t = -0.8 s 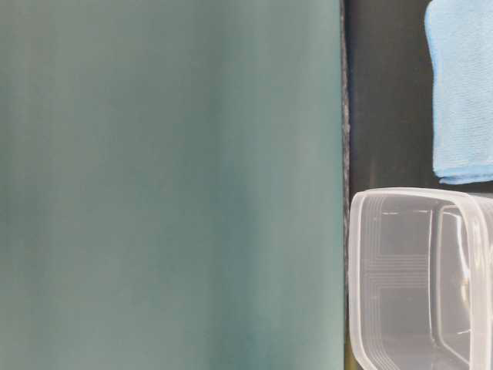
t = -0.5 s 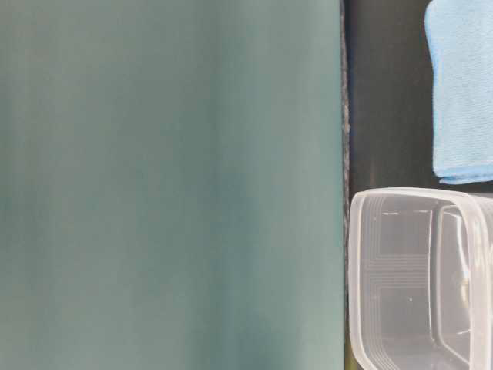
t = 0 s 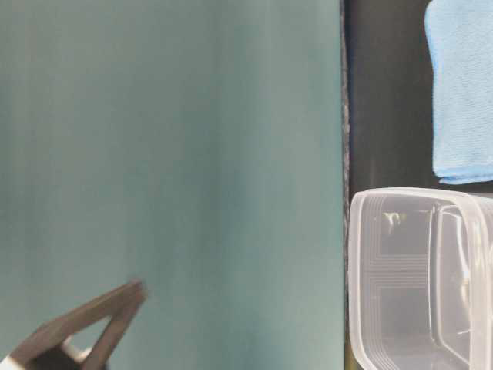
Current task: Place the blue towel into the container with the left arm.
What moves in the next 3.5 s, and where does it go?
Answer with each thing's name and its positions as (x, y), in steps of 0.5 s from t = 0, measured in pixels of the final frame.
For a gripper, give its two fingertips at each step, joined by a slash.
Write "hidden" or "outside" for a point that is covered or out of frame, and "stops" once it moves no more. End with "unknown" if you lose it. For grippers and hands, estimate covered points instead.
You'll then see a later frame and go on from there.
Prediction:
blue towel: (465, 90) (465, 90) (465, 90) (465, 90) (386, 91) (307, 91) (285, 221) (317, 272)
black and white gripper: (143, 291)/(137, 283) (249, 175)/(243, 166) (422, 81)/(418, 70) (491, 94)/(491, 68) (389, 89)/(386, 71) (284, 83)/(279, 73) (261, 236)/(254, 229) (297, 301)/(288, 292)

